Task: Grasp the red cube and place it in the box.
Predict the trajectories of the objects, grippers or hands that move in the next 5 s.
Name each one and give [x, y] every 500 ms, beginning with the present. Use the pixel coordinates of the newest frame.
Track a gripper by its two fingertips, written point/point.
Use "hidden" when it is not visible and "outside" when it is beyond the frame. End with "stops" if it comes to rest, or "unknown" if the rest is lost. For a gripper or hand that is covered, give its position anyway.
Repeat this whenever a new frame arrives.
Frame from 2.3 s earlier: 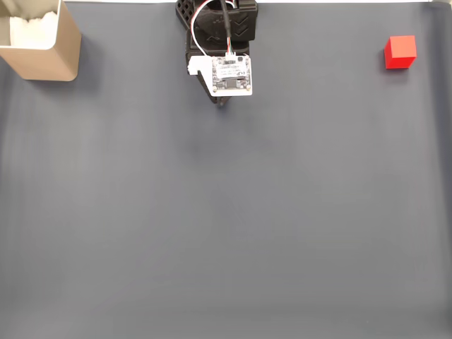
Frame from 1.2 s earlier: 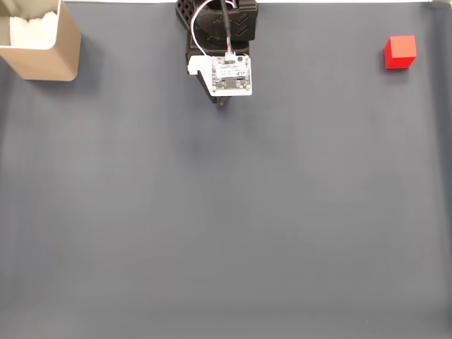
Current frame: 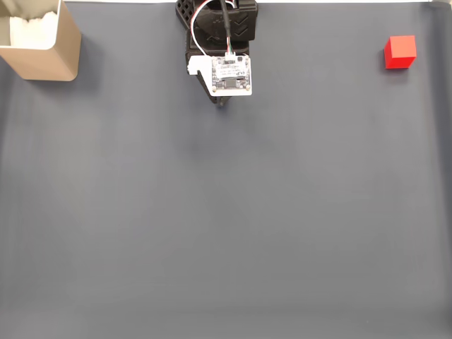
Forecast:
black robot gripper: [215, 102]/[222, 105] [215, 102]/[222, 105] [215, 102]/[222, 105] [215, 102]/[222, 105] [215, 102]/[222, 105] [215, 102]/[222, 105] [215, 104]/[221, 106] [219, 113]/[227, 115] [264, 113]/[271, 111] [323, 97]/[329, 91] [365, 64]/[369, 57]

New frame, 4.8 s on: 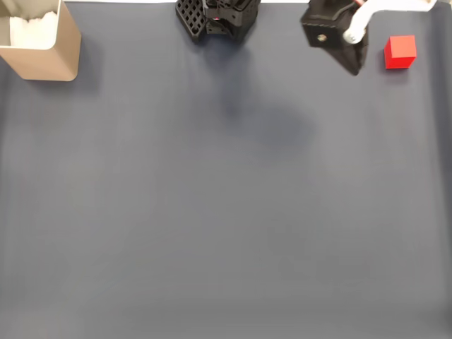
black robot gripper: [355, 74]/[360, 67] [381, 48]/[383, 41] [394, 33]/[393, 21] [401, 33]/[398, 9] [400, 51]/[395, 14] [395, 63]/[389, 20] [398, 66]/[390, 22] [399, 70]/[391, 26] [404, 69]/[395, 25] [408, 67]/[400, 24] [409, 65]/[400, 24]

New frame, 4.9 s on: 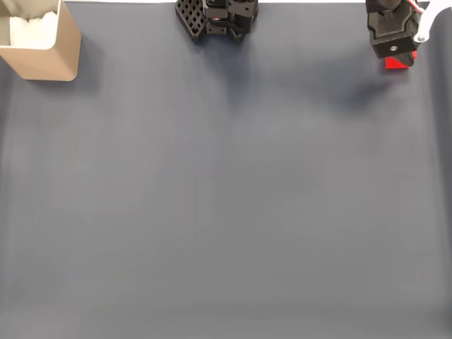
red cube: [400, 52] [400, 52] [400, 52] [400, 52] [400, 52] [401, 55] [404, 61] [385, 84] [352, 118] [292, 144] [193, 149]
black robot gripper: [411, 66]/[401, 24] [400, 64]/[393, 26] [401, 64]/[394, 26] [400, 66]/[393, 28] [398, 67]/[393, 36] [398, 67]/[394, 43] [400, 72]/[397, 49] [377, 94]/[383, 72] [337, 127]/[359, 107] [274, 149]/[307, 137] [177, 148]/[213, 153]

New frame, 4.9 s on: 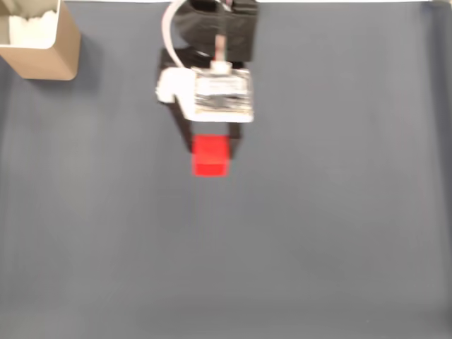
red cube: [210, 155] [124, 128] [64, 84] [32, 45] [13, 19] [10, 11] [11, 8] [11, 5] [38, 36] [38, 41] [37, 40]
black robot gripper: [194, 153]/[230, 156] [110, 125]/[145, 138] [56, 79]/[81, 100] [31, 38]/[43, 64] [15, 8]/[16, 36] [12, 2]/[11, 27] [13, 1]/[11, 22] [13, 0]/[10, 18] [13, 0]/[10, 29] [13, 0]/[12, 36] outside

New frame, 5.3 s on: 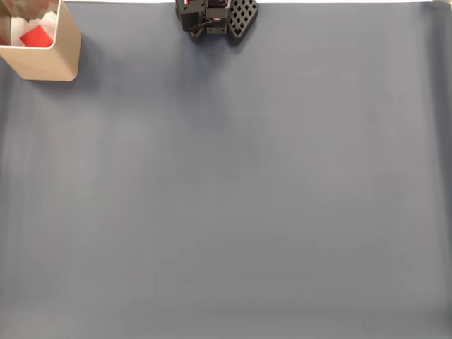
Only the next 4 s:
black robot gripper: outside [18, 23]/[19, 31] [71, 121]/[76, 128] [174, 157]/[184, 161] [205, 138]/[213, 141] [209, 127]/[216, 129] [214, 124]/[221, 126] [213, 107]/[220, 109] [213, 102]/[220, 105]

